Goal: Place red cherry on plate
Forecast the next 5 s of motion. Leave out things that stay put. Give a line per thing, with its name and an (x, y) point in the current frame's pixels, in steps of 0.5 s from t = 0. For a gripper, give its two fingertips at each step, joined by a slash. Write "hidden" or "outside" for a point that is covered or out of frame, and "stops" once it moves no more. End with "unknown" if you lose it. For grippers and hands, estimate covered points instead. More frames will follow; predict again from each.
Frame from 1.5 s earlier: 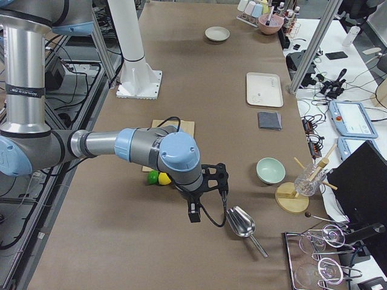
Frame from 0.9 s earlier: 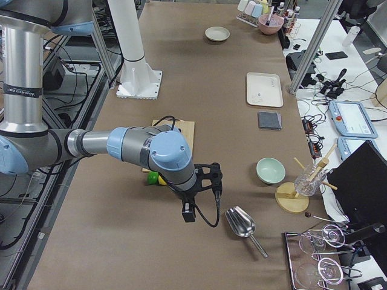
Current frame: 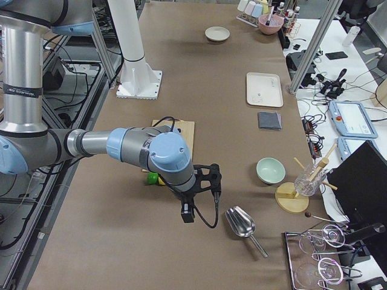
round cream plate: (217, 34) (217, 34) (217, 34) (217, 34) (217, 34) (215, 34) (215, 34) (220, 30) (225, 28) (232, 30) (221, 58)
robot's left gripper: (220, 1)/(219, 2) (222, 15)/(221, 16) (220, 22)/(219, 23) (219, 25)/(217, 26) (217, 30)/(215, 32) (216, 32)/(214, 33) (214, 32)/(214, 33) (215, 31)/(215, 31) (227, 20)/(227, 20) (228, 28)/(228, 28) (213, 56)/(213, 57)

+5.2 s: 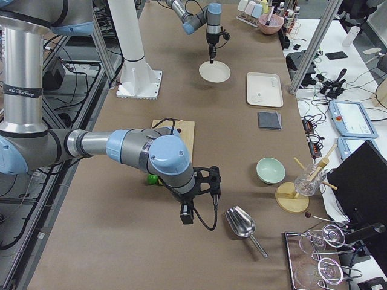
round cream plate: (215, 72) (215, 78) (215, 81) stops
robot's left gripper: (210, 64)/(210, 65) (210, 71)/(210, 72) (212, 74)/(212, 74) (212, 74)/(213, 75) (217, 53)/(218, 55) (221, 23)/(221, 25) (222, 12)/(222, 13) (223, 11)/(223, 12) (224, 5)/(224, 8) stops
robot's right gripper: (191, 191)/(191, 217) (191, 191)/(191, 217) (191, 191)/(191, 217) (193, 190)/(193, 216) (200, 183)/(201, 209) (222, 150)/(225, 172) (222, 110)/(223, 127) (203, 97)/(202, 112) (186, 108)/(185, 121) (179, 119)/(178, 131) (177, 120)/(175, 131)

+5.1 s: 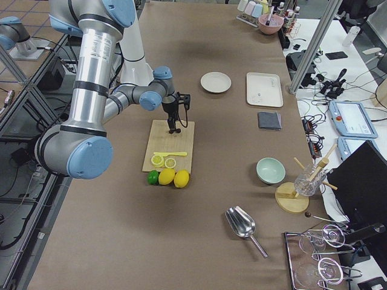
pair of dark red cherries: (175, 130) (175, 130) (175, 130) (175, 131) (174, 131) (174, 131) (178, 122) (189, 105) (206, 88) (218, 76) (216, 74)
robot's right gripper: (176, 120)/(175, 131) (176, 124)/(175, 132) (175, 125)/(174, 130) (174, 125)/(174, 130) (174, 128)/(173, 133) (174, 130)/(174, 131) (176, 125)/(176, 126) (188, 104)/(188, 104) (210, 85)/(210, 85) (218, 73)/(218, 74) (215, 73)/(215, 74)

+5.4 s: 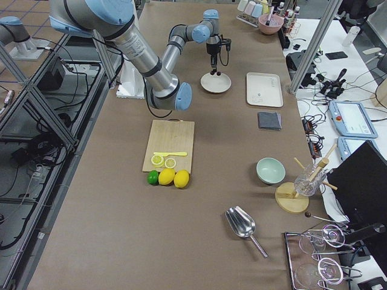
pair of dark red cherries: (215, 73) (216, 76) (217, 78) (215, 80) (213, 81) (213, 81) hidden hidden (213, 81) stops
robot's right gripper: (215, 72)/(215, 72) (218, 76)/(218, 76) (216, 78)/(216, 78) (215, 78)/(214, 80) (216, 70)/(214, 76) (220, 76)/(219, 85) (227, 99)/(230, 111) (225, 134)/(230, 151) (214, 167)/(218, 188) (205, 175)/(210, 196) (208, 175)/(212, 197)

